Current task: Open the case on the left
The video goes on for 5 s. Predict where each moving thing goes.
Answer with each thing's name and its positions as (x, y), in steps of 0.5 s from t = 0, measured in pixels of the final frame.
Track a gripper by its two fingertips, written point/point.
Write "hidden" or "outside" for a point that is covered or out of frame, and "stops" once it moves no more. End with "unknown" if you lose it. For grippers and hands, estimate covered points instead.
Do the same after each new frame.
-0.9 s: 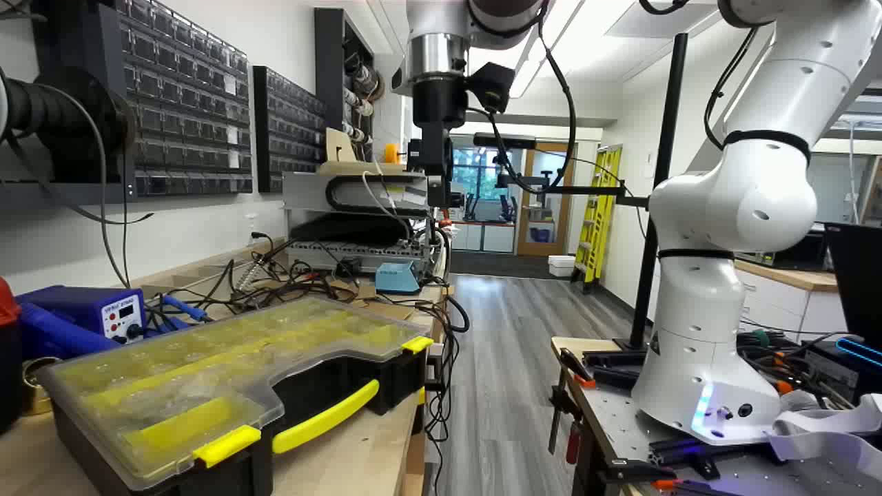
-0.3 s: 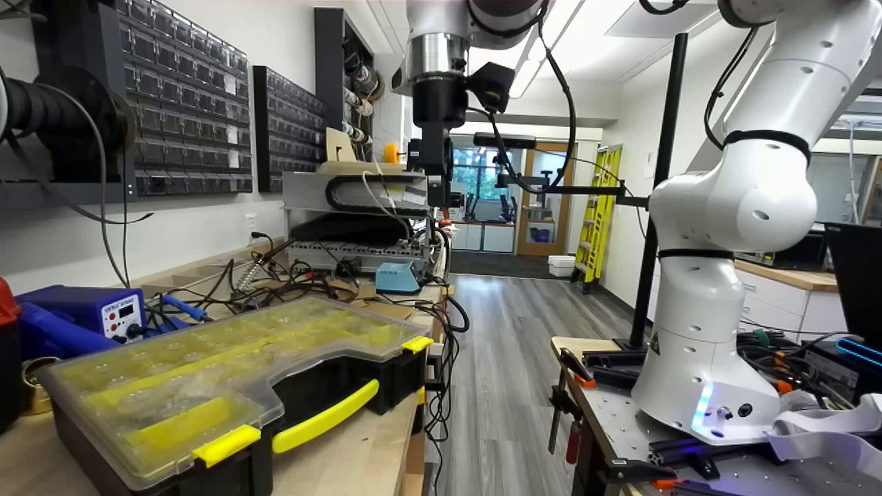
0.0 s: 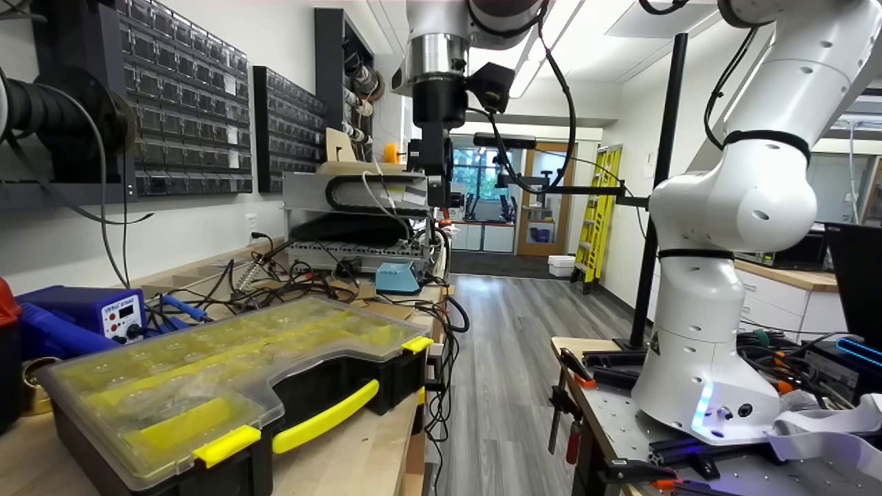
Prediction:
gripper: (442, 205)/(435, 205) (436, 205)/(429, 205) (406, 213)/(407, 222) (379, 232)/(388, 250) (378, 232)/(387, 251) (367, 245)/(396, 282) (308, 271)/(352, 333) (264, 319)/(307, 393) (261, 319)/(304, 393) (256, 366)/(312, 450) (222, 418)/outside

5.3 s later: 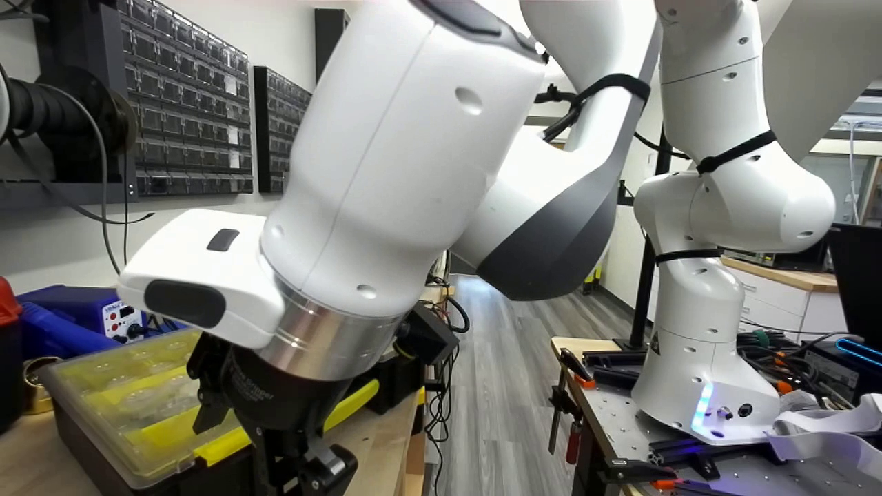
black and yellow organizer case with clear lid: (229, 394) (229, 394) (229, 394) (229, 393) (229, 392) (228, 387) (226, 375) (222, 351) (216, 327) (213, 316) (211, 316)
gripper: (203, 432)/outside (192, 435)/outside (198, 432)/outside (204, 440)/(217, 466) (202, 419)/(208, 432) (192, 374)/(196, 386) (151, 298)/(152, 310) (123, 209)/(122, 220) (99, 139)/(96, 148) (84, 116)/(83, 126) (93, 117)/(92, 126)

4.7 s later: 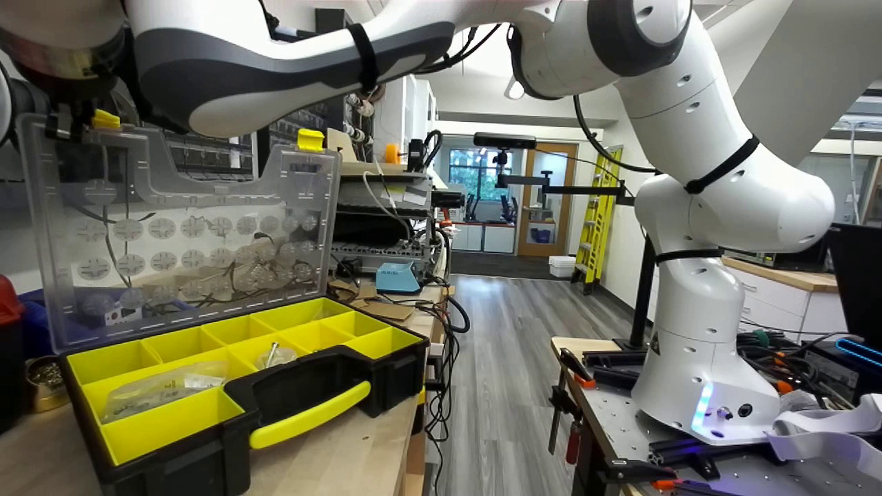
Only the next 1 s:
gripper: (81, 114)/(80, 124) (97, 119)/(96, 129) (169, 188)/(167, 223)

